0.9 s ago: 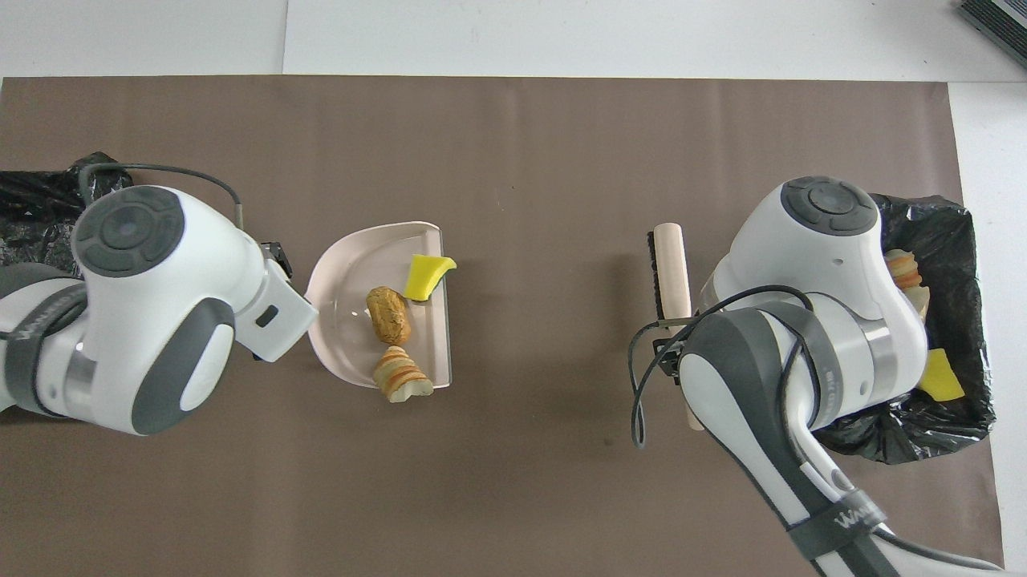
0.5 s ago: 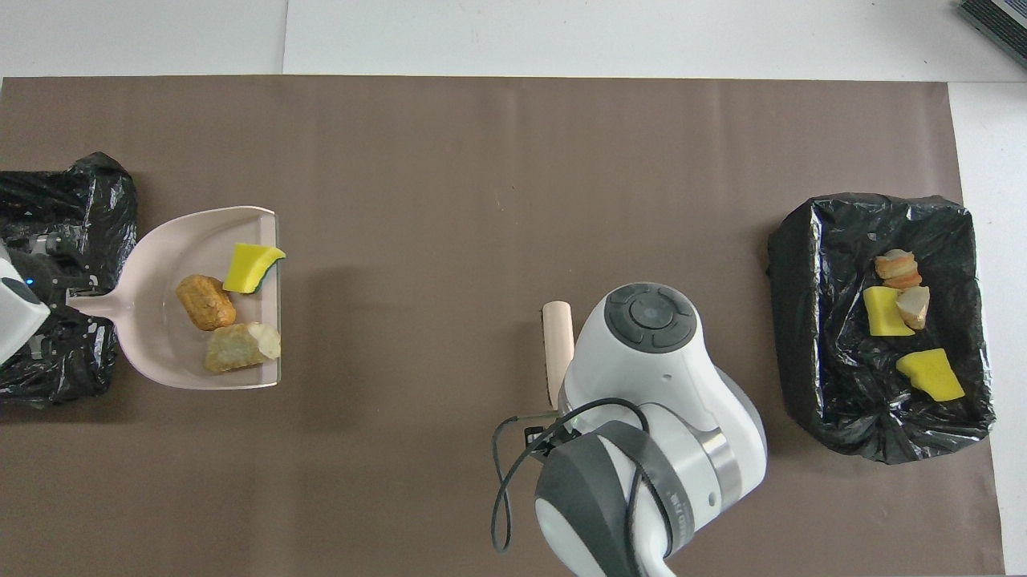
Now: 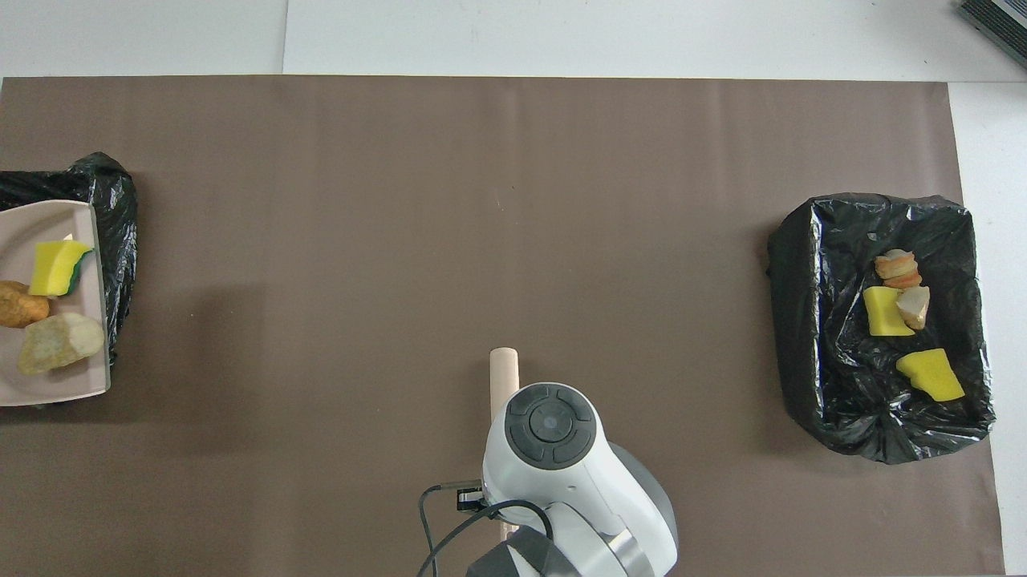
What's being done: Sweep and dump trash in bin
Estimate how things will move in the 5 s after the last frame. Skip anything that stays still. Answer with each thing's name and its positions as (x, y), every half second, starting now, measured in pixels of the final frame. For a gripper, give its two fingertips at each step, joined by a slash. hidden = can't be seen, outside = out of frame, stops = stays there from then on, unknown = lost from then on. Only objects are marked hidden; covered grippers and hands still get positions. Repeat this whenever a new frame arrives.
beige dustpan: (16, 305) hidden hidden hidden hidden (3, 277) (194, 254) (349, 263) (442, 248) (487, 219) (491, 226)
yellow sponge piece: (59, 268) hidden hidden (19, 244) stops
brown nugget: (18, 305) hidden hidden (2, 271) hidden hidden hidden hidden (2, 300) stops
striped croissant piece: (61, 341) hidden hidden (22, 295) (35, 305) (35, 305) hidden hidden (35, 305) stops
robot's left gripper: outside outside outside outside outside outside (102, 298)/(86, 277) (311, 312)/(290, 302) (438, 296)/(416, 294) (501, 263)/(480, 265) (500, 267)/(480, 269)
robot's right gripper: (518, 510)/(499, 511) (520, 525)/(503, 526) (520, 530)/(503, 532) (535, 525)/(487, 527) (564, 446)/(501, 443) (667, 314)/(599, 307) (767, 250)/(693, 239) (942, 269)/(859, 259) (1020, 330)/(933, 321) (1025, 324)/(938, 315) (1025, 324)/(939, 315)

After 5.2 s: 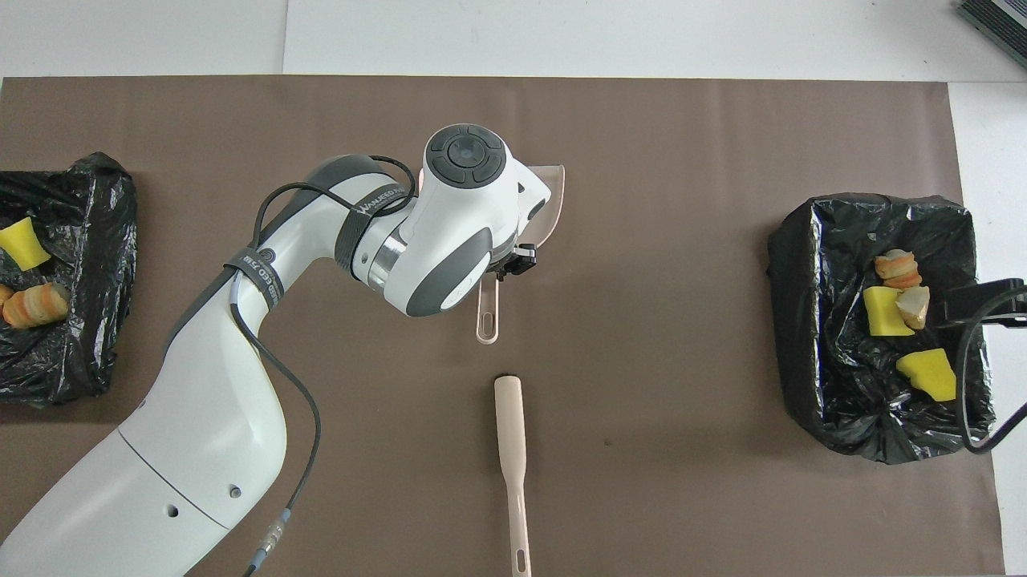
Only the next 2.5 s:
robot's left gripper: (499, 273)/(479, 273) (488, 267)/(436, 267) (335, 265)/(259, 263) (152, 307)/(59, 303) (43, 327)/outside (42, 302)/outside

